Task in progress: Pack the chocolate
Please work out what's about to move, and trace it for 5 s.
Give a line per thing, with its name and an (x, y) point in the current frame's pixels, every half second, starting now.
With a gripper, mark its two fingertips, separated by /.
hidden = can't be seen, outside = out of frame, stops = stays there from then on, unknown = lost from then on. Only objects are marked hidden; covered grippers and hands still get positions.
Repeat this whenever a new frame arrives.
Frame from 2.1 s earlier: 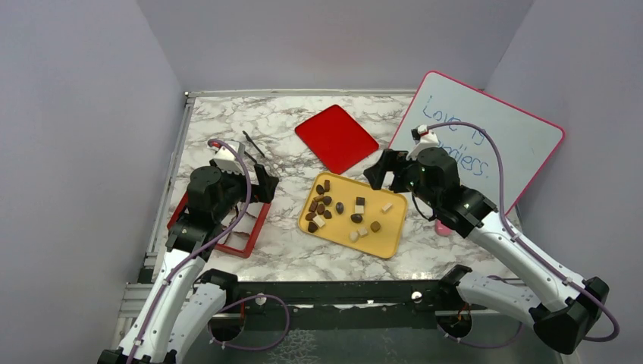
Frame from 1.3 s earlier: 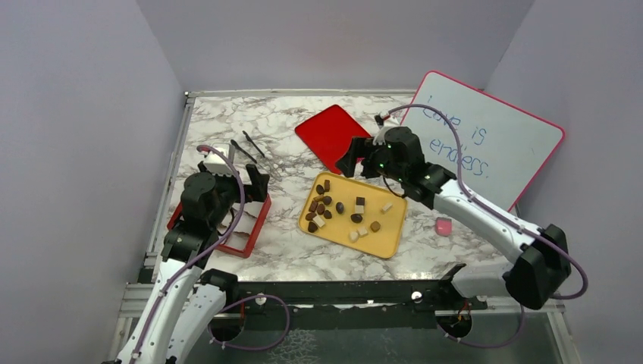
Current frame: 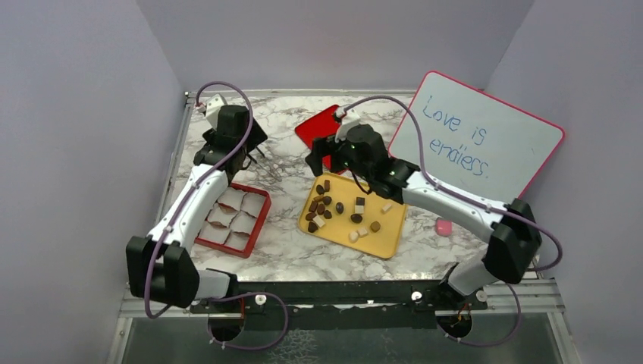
black-tipped metal tongs: (257, 156) (257, 156) (257, 156) (257, 156) (257, 156) (257, 156) (259, 157) (269, 162) (281, 172) stops
robot's left gripper: (234, 146)/(257, 131) (252, 164)/(267, 151) (258, 161)/(272, 149) (225, 139)/(240, 123) (197, 152)/(217, 129) (197, 180)/(218, 157) (193, 185)/(215, 162) stops
robot's right gripper: (307, 159)/(333, 148) (326, 167)/(352, 156) (326, 169)/(352, 158) (298, 167)/(321, 156) (264, 161)/(282, 151) (258, 169)/(273, 159) (257, 166)/(268, 157) (273, 172)/(280, 167) (284, 181)/(292, 174) stops

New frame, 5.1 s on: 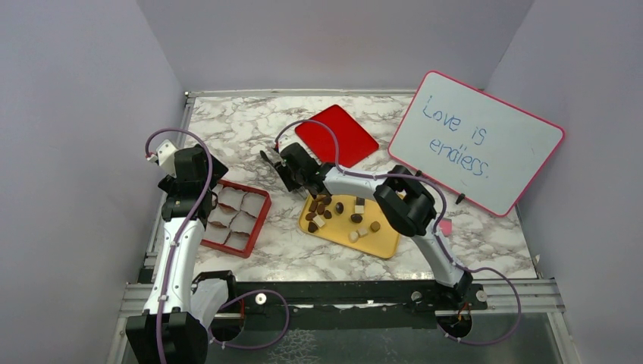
black-tipped metal tongs: (282, 172) (285, 168) (295, 171) (319, 178) (340, 196) (361, 214) (359, 215) (359, 215) (356, 211) (343, 204) (305, 202)
dark oval chocolate: (340, 208) (340, 208) (340, 208) (340, 208) (340, 208) (340, 208) (340, 208) (341, 208) (336, 202) (321, 193) (277, 192)
robot's left gripper: (192, 187)/(215, 165) (206, 177)/(231, 161) (226, 160)/(249, 148) (238, 163)/(263, 157) (252, 173)/(277, 174) (241, 170)/(269, 171) (236, 172)/(265, 171) (230, 172)/(259, 170) (226, 173)/(256, 170) (220, 166)/(251, 161) (198, 154)/(233, 148)
robot's right gripper: (285, 181)/(294, 175) (285, 174)/(293, 168) (294, 176)/(302, 170) (326, 185)/(335, 180) (360, 211)/(369, 206) (362, 216)/(371, 211) (360, 218)/(368, 213) (360, 219)/(366, 215) (361, 216)/(366, 213) (347, 206)/(351, 204) (307, 207)/(311, 204)

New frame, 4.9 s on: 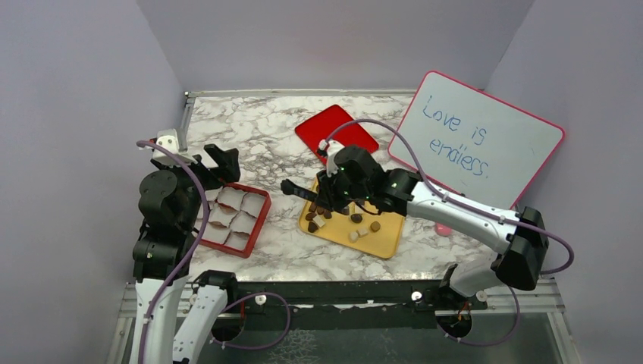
black-tipped metal tongs: (313, 198) (282, 199) (254, 195) (231, 192) (230, 191) (229, 191) (229, 191) (249, 189) (295, 194) (340, 201) (371, 210)
dark oval chocolate: (286, 187) hidden hidden hidden hidden hidden (202, 191) (202, 191) hidden hidden hidden
robot's left gripper: (201, 154)/(235, 148) (190, 155)/(225, 146) (185, 154)/(220, 144) (174, 149)/(210, 137) (174, 150)/(210, 137) (173, 150)/(209, 137) (174, 151)/(210, 138) (188, 156)/(222, 145) (224, 164)/(254, 160) (234, 174)/(263, 173) (235, 173)/(264, 172)
robot's right gripper: (317, 203)/(321, 200) (280, 208)/(283, 204) (247, 196)/(250, 192) (229, 197)/(232, 193) (229, 197)/(233, 192) (229, 198)/(233, 192) (229, 199)/(234, 192) (243, 192)/(248, 185) (296, 198)/(303, 192) (348, 211)/(355, 206) (371, 213)/(379, 209)

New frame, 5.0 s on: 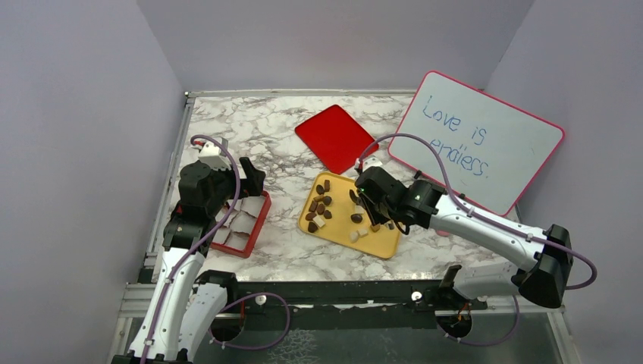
black-tipped metal tongs: (371, 210) (373, 212) (373, 210) (371, 211) (370, 211) (363, 206) (348, 192) (317, 182) (274, 188) (246, 196) (247, 200)
dark square chocolate: (360, 201) (360, 201) (359, 201) (357, 201) (356, 201) (347, 194) (326, 178) (292, 168) hidden hidden hidden
robot's left gripper: (235, 173)/(264, 172) (233, 172)/(263, 172) (233, 172)/(262, 171) (233, 172)/(262, 171) (232, 172)/(262, 171) (233, 172)/(262, 171) (227, 168)/(257, 165) (215, 152)/(247, 149) (197, 152)/(231, 146) (185, 153)/(220, 144) (184, 152)/(219, 143)
robot's right gripper: (371, 213)/(379, 209) (374, 215)/(383, 210) (371, 213)/(381, 209) (371, 215)/(378, 211) (371, 214)/(377, 211) (370, 211)/(375, 208) (353, 197)/(357, 194) (323, 185)/(328, 182) (278, 197)/(282, 193) (249, 202)/(252, 198) (250, 209)/(254, 204)

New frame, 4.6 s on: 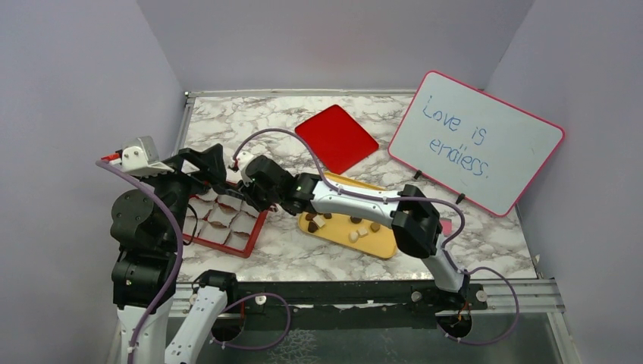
black-tipped metal tongs: (244, 196) (248, 202) (252, 207) (259, 203) (287, 203) (337, 215) (371, 224) (376, 223) (372, 223) (369, 223) (364, 220)
robot's left gripper: (183, 152)/(219, 143) (185, 152)/(221, 143) (187, 151)/(223, 142) (193, 154)/(227, 145) (221, 164)/(252, 161) (236, 170)/(265, 171) stops
robot's right gripper: (248, 202)/(252, 198) (252, 210)/(256, 205) (253, 213)/(259, 204) (253, 205)/(259, 197) (280, 206)/(286, 199) (331, 217)/(339, 211) (374, 226)/(383, 222) (378, 225)/(387, 222) (372, 226)/(382, 223) (366, 227)/(375, 223) (366, 224)/(372, 221)

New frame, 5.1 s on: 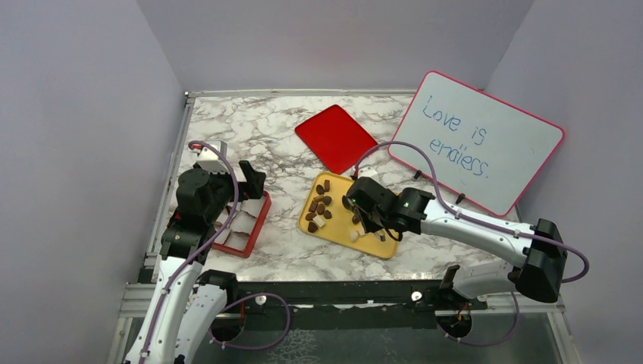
black-tipped metal tongs: (363, 218) (330, 204) (295, 199) (269, 205) (269, 211) (270, 212) (271, 207) (306, 217) (350, 231) (375, 236) (380, 237)
white square chocolate: (349, 202) (309, 188) (271, 186) (246, 194) (249, 201) (252, 204) stops
robot's left gripper: (234, 173)/(264, 173) (214, 169)/(246, 165) (188, 166)/(223, 158) (179, 167)/(214, 157) (172, 169)/(208, 157) (172, 169)/(208, 157) (180, 169)/(215, 158) (203, 167)/(237, 160) (224, 175)/(255, 171) stops
robot's right gripper: (364, 222)/(370, 219) (335, 208)/(340, 206) (299, 203)/(303, 200) (270, 212)/(274, 207) (272, 214)/(277, 209) (272, 217)/(279, 209) (271, 213)/(277, 207) (302, 215)/(309, 209) (356, 234)/(364, 229) (379, 239)/(388, 235) (388, 241)/(398, 237)

